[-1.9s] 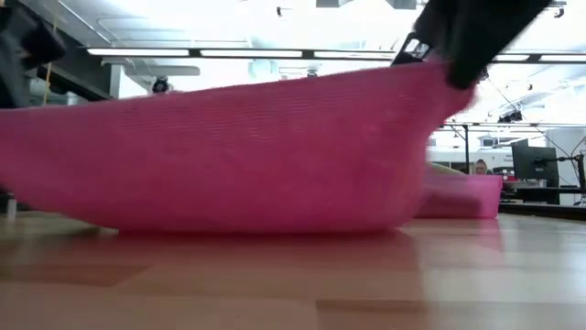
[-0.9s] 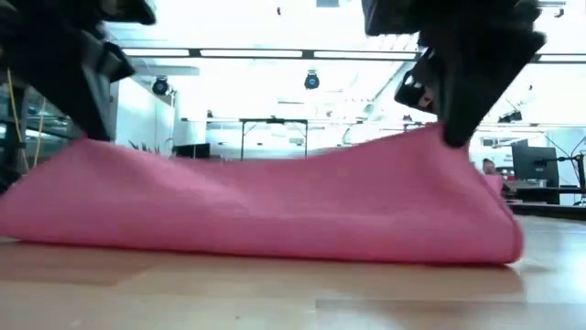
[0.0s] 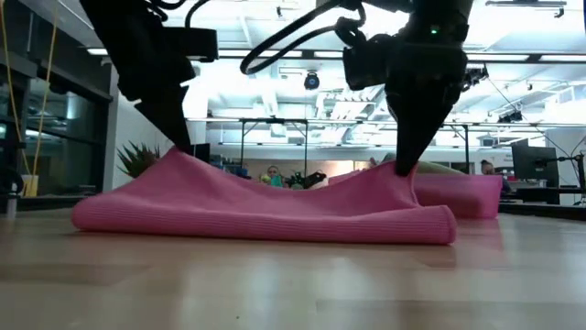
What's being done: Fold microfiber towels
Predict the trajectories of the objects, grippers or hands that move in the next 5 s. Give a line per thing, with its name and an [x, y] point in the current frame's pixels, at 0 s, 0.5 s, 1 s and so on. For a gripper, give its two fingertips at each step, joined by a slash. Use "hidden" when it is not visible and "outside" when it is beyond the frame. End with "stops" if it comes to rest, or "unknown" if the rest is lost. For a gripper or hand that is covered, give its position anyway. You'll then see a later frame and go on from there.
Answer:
pink microfiber towel: [266, 207] [267, 207] [267, 205] [267, 205] [279, 216] [269, 222] stops
robot's left gripper: [187, 149]/[187, 149] [193, 149]/[193, 149] [189, 149]/[189, 149] [187, 148]/[187, 148] [186, 144]/[188, 147] [182, 145]/[185, 150] [176, 161]/[177, 157] [190, 174]/[191, 170] [190, 202]/[193, 200] [185, 208]/[188, 205] [186, 214]/[188, 213]
robot's right gripper: [402, 174]/[402, 174] [403, 176]/[403, 176] [399, 176]/[399, 176] [398, 176]/[398, 176] [396, 176]/[396, 176] [387, 175]/[390, 172] [451, 177]/[451, 179] [417, 151]/[422, 165] [406, 155]/[413, 167] stops

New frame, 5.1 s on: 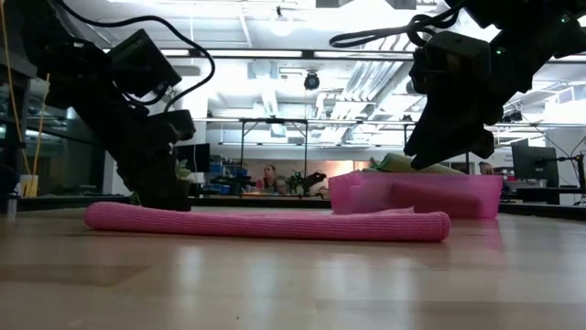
pink microfiber towel: [267, 223] [255, 222] [243, 220] [232, 220] [222, 220] [211, 220] [211, 220] [210, 220] [207, 221] [205, 221] [212, 221]
robot's left gripper: [185, 214]/[187, 213] [191, 202]/[191, 202] [174, 185]/[174, 185] [150, 201]/[150, 201] [135, 208]/[135, 208] [128, 211]/[129, 211] [143, 175]/[144, 168] [115, 193]/[104, 188] [86, 233]/[85, 234] [87, 233]/[84, 234] [92, 225]/[75, 228]
robot's right gripper: [406, 155]/[412, 167] [406, 155]/[412, 167] [406, 157]/[413, 168] [408, 159]/[414, 170] [406, 159]/[413, 169] [407, 159]/[414, 169] [406, 158]/[412, 168] [387, 146]/[388, 159] [359, 157]/[360, 169] [319, 194]/[321, 198] [344, 218]/[345, 217]

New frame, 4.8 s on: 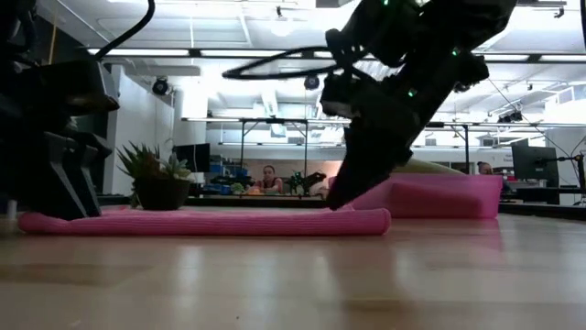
pink microfiber towel: [205, 221] [222, 221] [257, 222] [284, 224] [280, 224] [275, 224] [273, 225] [272, 225] [262, 206] [262, 191] [274, 196]
robot's left gripper: [91, 232]/[80, 235] [98, 211]/[77, 212] [121, 179]/[101, 178] [138, 160]/[111, 159] [144, 202]/[112, 209] [115, 229]/[81, 239] [98, 235]/[89, 237] [93, 237]/[91, 237] [20, 213]/[20, 213] [56, 156]/[56, 156] [122, 167]/[122, 167]
robot's right gripper: [327, 205]/[330, 207] [368, 230]/[368, 229] [415, 213]/[413, 213] [409, 149]/[404, 156] [435, 158]/[415, 166] [432, 159]/[413, 166] [458, 220]/[422, 214] [456, 246]/[434, 239] [460, 221]/[459, 221] [433, 141]/[433, 141] [438, 164]/[438, 164]

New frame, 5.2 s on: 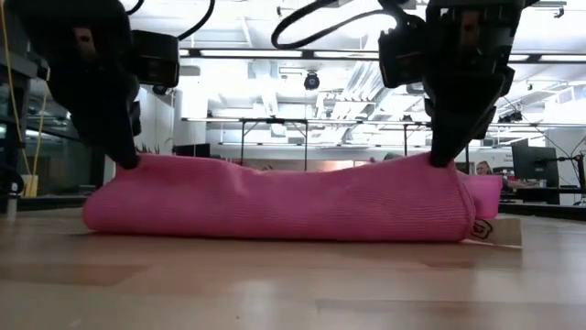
pink microfiber towel: [279, 200] [285, 199] [286, 200] [277, 210] [272, 217] [272, 218] [272, 219] [269, 220] stops
robot's left gripper: [133, 169]/[133, 169] [146, 171]/[146, 171] [151, 170]/[151, 169] [145, 176]/[145, 174] [148, 174]/[147, 172] [145, 154]/[129, 145] [136, 186]/[136, 186] [142, 213]/[142, 213] [136, 216]/[135, 216] [139, 186]/[139, 186] [73, 200]/[73, 200]
robot's right gripper: [436, 167]/[436, 167] [439, 173]/[439, 173] [434, 173]/[434, 173] [433, 175]/[438, 180] [450, 181]/[455, 186] [501, 203]/[493, 206] [417, 161]/[417, 163] [406, 209]/[406, 209] [421, 201]/[421, 201] [465, 172]/[465, 172] [478, 166]/[478, 166]

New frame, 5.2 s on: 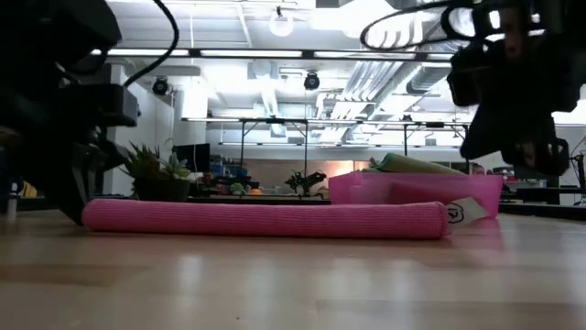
pink microfiber towel: [266, 220] [266, 220] [257, 219] [254, 218] [255, 217] [345, 206] [400, 197] [407, 194] [408, 192] [396, 189] [375, 188]
robot's left gripper: [84, 222]/[84, 222] [91, 229]/[91, 229] [92, 229]/[92, 229] [96, 227]/[96, 227] [117, 219]/[117, 219] [163, 228]/[163, 228] [238, 239]/[238, 239] [207, 228]/[207, 228] [239, 206]/[239, 206] [256, 230]/[256, 230] [267, 227]/[267, 227]
robot's right gripper: [462, 155]/[462, 156] [427, 158]/[455, 197] [394, 186]/[441, 240] [370, 191]/[409, 236] [393, 216]/[395, 217] [476, 168]/[476, 168] [471, 134]/[471, 134] [482, 130]/[482, 130] [471, 125]/[471, 125] [438, 127]/[438, 127] [371, 130]/[371, 130]

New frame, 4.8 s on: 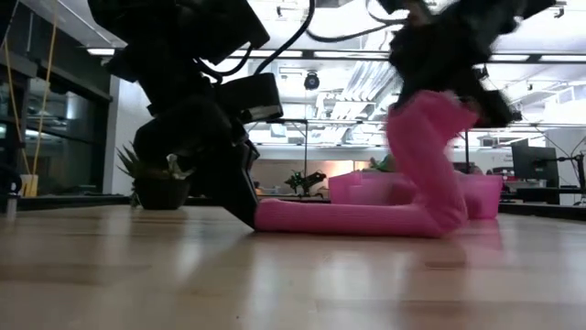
pink microfiber towel: [385, 186] [362, 191] [349, 196] [345, 200] stops
robot's left gripper: [260, 230]/[260, 230] [275, 222]/[275, 222] [271, 225]/[271, 225] [268, 226]/[268, 226] [266, 227]/[266, 227] [269, 226]/[269, 226] [270, 225]/[270, 225] [275, 222]/[275, 222] [278, 219]/[278, 219] [264, 143]/[264, 143] [321, 88]/[321, 88]
robot's right gripper: [397, 121]/[397, 121] [331, 147]/[331, 147] [304, 159]/[304, 159] [288, 99]/[312, 133] [394, 68]/[411, 97] [488, 113]/[489, 115] [408, 63]/[408, 63] [389, 110]/[389, 110] [362, 163]/[362, 163] [350, 215]/[350, 215] [338, 178]/[338, 178]

